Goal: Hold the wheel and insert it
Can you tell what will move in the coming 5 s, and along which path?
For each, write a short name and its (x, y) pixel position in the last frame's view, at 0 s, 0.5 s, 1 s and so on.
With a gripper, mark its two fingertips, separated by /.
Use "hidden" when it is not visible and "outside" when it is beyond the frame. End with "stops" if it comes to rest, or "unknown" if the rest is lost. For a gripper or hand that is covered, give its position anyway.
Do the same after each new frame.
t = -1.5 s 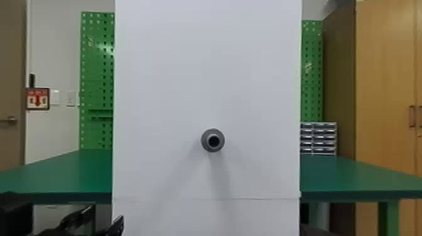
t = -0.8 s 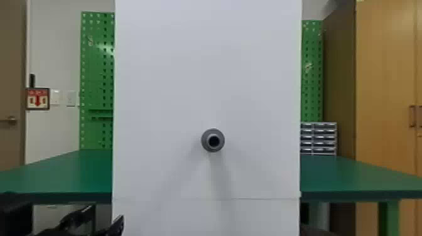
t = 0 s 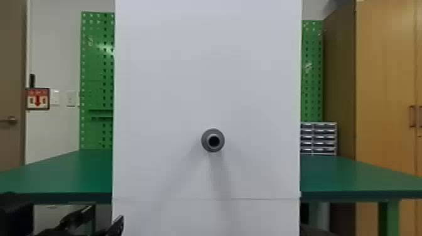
gray five-spoke wheel: hidden hidden (251, 235) (246, 225) (238, 207) (237, 187) (238, 170) (237, 154) (230, 146) (231, 146) (223, 145)
robot's left gripper: (102, 207)/(129, 215) (101, 207)/(128, 215) (101, 208)/(128, 216) (101, 208)/(128, 216) (102, 208)/(129, 216) (105, 208)/(131, 216) (107, 207)/(133, 215) (108, 206)/(135, 215) stops
robot's right gripper: outside outside outside (297, 227)/(302, 226) (288, 197)/(292, 197) (289, 170)/(294, 170) (298, 156)/(303, 156) (291, 143)/(297, 143) (286, 136)/(291, 136) (286, 136)/(291, 135) (279, 134)/(284, 134)

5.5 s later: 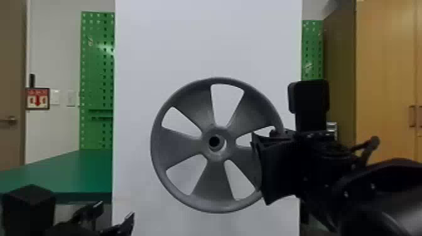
robot's left gripper: (112, 203)/(138, 212) (113, 202)/(139, 212) (113, 202)/(139, 212) (113, 202)/(139, 211) (113, 202)/(139, 211) (114, 202)/(140, 211) (117, 200)/(144, 210) (118, 200)/(144, 210) stops
robot's right gripper: (273, 133)/(278, 133) (270, 133)/(275, 132) (270, 132)/(275, 131) (270, 133)/(275, 133) (270, 133)/(275, 133) (269, 133)/(274, 132) (269, 133)/(274, 132) (265, 132)/(270, 132) (266, 132)/(271, 132) (264, 134)/(268, 134) (263, 133)/(267, 133)

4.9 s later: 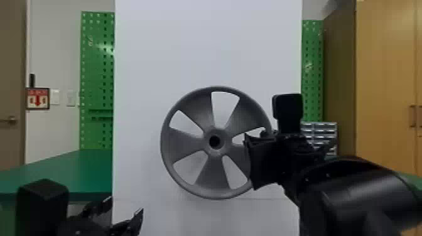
robot's left gripper: (120, 198)/(147, 208) (121, 197)/(147, 207) (122, 197)/(148, 207) (124, 196)/(150, 207) (126, 196)/(152, 207) (127, 196)/(153, 206) (127, 195)/(153, 206) stops
robot's right gripper: (264, 133)/(268, 133) (261, 135)/(265, 135) (260, 134)/(264, 134) (259, 134)/(263, 134) (260, 135)/(264, 135) (256, 135)/(260, 134) (257, 135)/(261, 135) (257, 137)/(261, 137) (260, 136)/(264, 136) (263, 138)/(267, 138) (263, 138)/(267, 138)

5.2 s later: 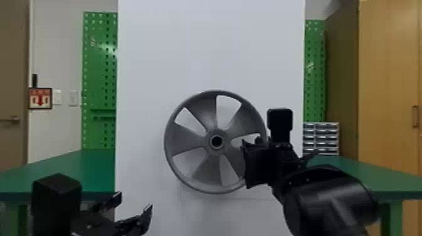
robot's left gripper: (130, 193)/(155, 204) (130, 193)/(156, 204) (130, 194)/(156, 205) (130, 195)/(155, 206) (126, 197)/(152, 208) (122, 197)/(148, 207) (118, 197)/(144, 207) (116, 197)/(142, 207) stops
robot's right gripper: (262, 139)/(268, 138) (254, 140)/(282, 139) (248, 141)/(284, 140) (246, 139)/(282, 138) (240, 138)/(278, 138) (236, 156)/(276, 154) (243, 183)/(283, 179) (258, 220)/(299, 215) outside outside outside

